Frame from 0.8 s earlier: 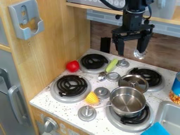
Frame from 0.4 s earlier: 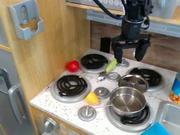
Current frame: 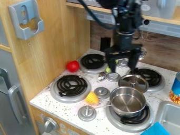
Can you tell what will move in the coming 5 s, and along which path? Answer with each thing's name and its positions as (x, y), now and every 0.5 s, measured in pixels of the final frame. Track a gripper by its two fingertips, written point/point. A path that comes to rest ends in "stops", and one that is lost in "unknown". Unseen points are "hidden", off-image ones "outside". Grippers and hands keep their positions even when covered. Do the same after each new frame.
yellow toy corn: (92, 98) (92, 98) (92, 98) (92, 98) (92, 98) (93, 98) (94, 98) (92, 95) (84, 79) (80, 77) (70, 78)
black robot gripper: (113, 72)/(132, 70) (104, 80)/(121, 75) (95, 88)/(109, 81) (88, 96)/(100, 86) (86, 103)/(98, 92) (87, 105)/(97, 95) (88, 105)/(96, 96) (87, 101)/(94, 93) (79, 87)/(87, 78) (74, 84)/(82, 76) (64, 85)/(72, 77)

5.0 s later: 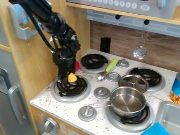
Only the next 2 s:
yellow toy corn: (70, 78) (67, 78) (64, 79) (63, 81) (63, 81)
black robot gripper: (64, 85)/(72, 77) (61, 86)/(69, 78) (58, 84)/(67, 75) (55, 76)/(66, 69) (54, 72)/(66, 65)

